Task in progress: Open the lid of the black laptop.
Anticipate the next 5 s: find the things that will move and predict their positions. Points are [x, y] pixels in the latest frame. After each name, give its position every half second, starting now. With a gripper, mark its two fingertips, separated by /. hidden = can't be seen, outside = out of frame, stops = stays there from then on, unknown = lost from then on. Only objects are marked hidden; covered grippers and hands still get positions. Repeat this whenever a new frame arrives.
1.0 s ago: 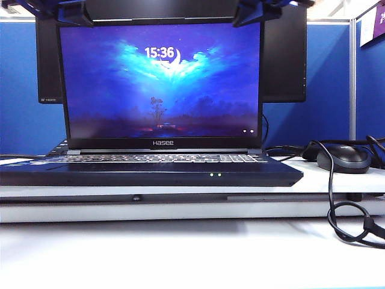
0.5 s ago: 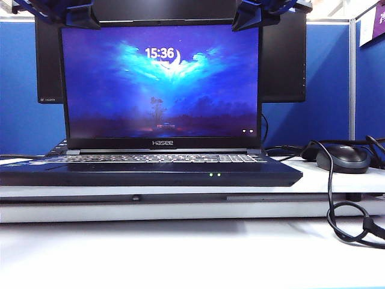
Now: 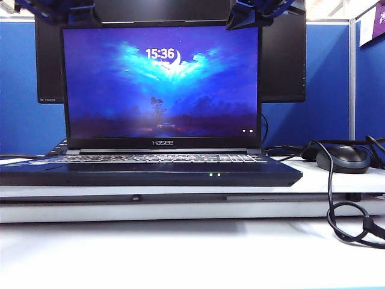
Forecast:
robot's left gripper: [106, 26]/[106, 26] [110, 25]/[110, 25] [110, 29]/[110, 29] [102, 16]/[102, 16] [73, 23]/[73, 23] outside outside stops
robot's right gripper: [227, 28]/[228, 28] [227, 30]/[227, 30] [223, 33]/[223, 33] [224, 14]/[224, 14] outside outside outside outside [363, 56]/[363, 56] [366, 54]/[367, 54] [366, 55]/[366, 55]

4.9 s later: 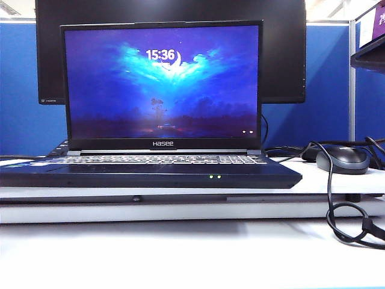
robot's right gripper: [366, 55]/[366, 55] [366, 55]/[366, 55] [366, 57]/[366, 57] [366, 57]/[366, 57] [366, 57]/[366, 57] [366, 57]/[366, 57] [366, 57]/[366, 57] outside outside outside outside

